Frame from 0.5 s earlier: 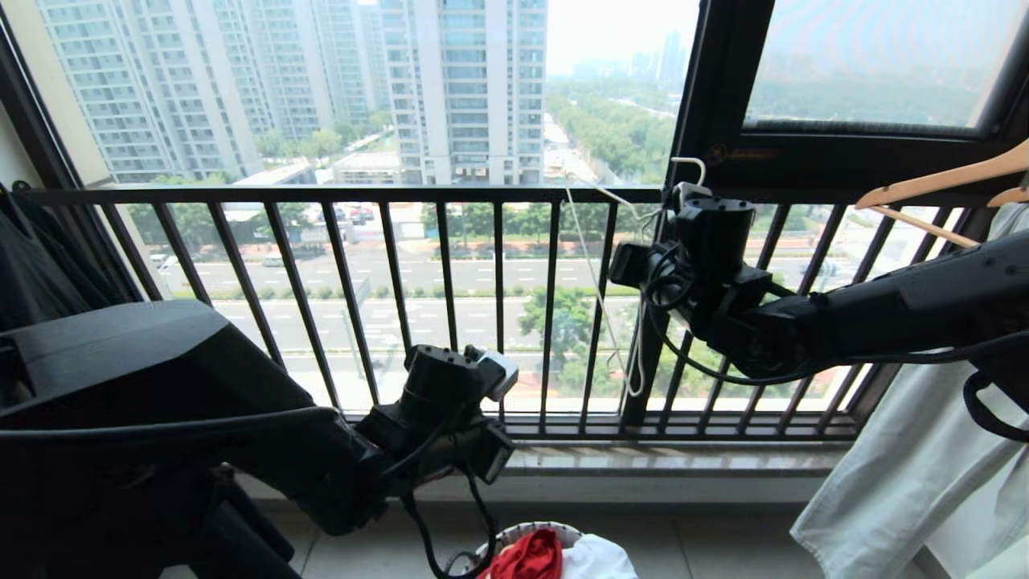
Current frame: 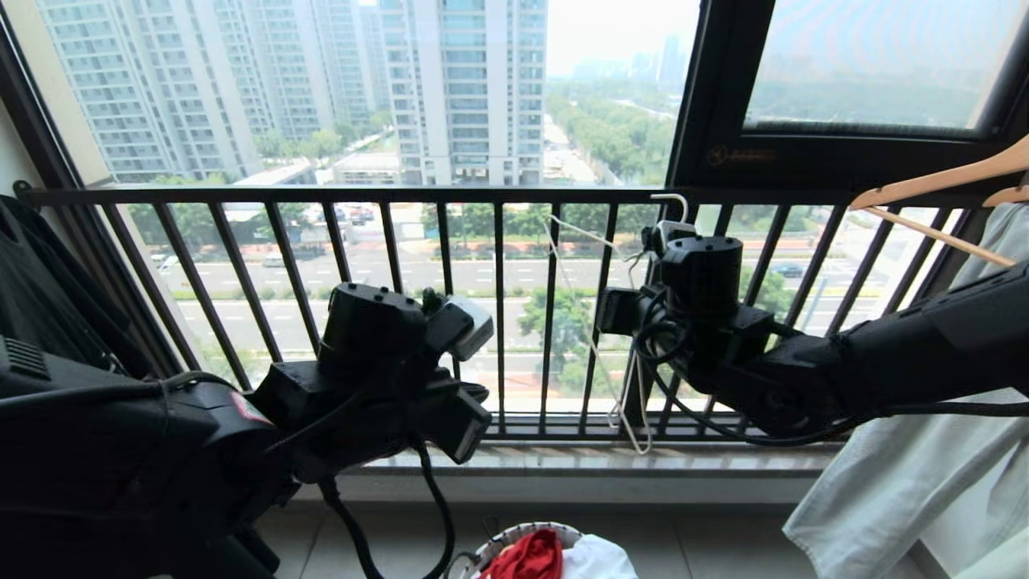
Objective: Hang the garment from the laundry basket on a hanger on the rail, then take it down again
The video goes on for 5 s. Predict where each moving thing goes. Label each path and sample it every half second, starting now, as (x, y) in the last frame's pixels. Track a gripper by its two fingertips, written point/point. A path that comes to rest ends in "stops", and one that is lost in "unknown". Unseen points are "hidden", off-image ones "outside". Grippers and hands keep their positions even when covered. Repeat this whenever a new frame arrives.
white wire hanger: (616, 309) (709, 265) (802, 220) (892, 170) (895, 170) (897, 170) (878, 169) (854, 167) (857, 172) (874, 167) (869, 164)
robot's left gripper: (483, 387)/(486, 389) (461, 329)/(464, 331) (438, 300)/(441, 302) (420, 282)/(423, 284) (400, 263)/(403, 265) (392, 256)/(395, 258) (389, 253)/(393, 255) (386, 251)/(390, 253) (386, 251)/(389, 253) (388, 252)/(392, 254) (387, 262)/(391, 264)
robot's right gripper: (617, 292)/(620, 292) (670, 292)/(674, 292) (796, 251)/(803, 249) (902, 127)/(910, 126) (922, 110)/(929, 109) (912, 129)/(919, 128) (893, 129)/(900, 128) (864, 128)/(870, 126) (843, 126)/(885, 116) (884, 109)/(1000, 83) outside

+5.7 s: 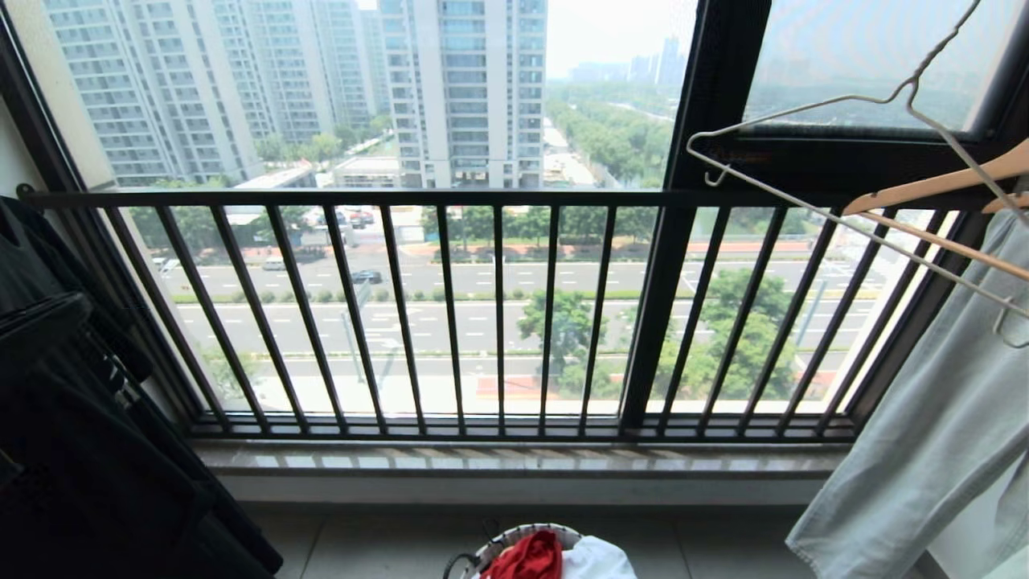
white wire hanger: (894, 174) (909, 180) (890, 196) (856, 193) (845, 183) (849, 182) (867, 193) (881, 197) (894, 192) (901, 183) (897, 175)
robot's left gripper: (72, 298)/(77, 299) outside outside outside outside outside stops

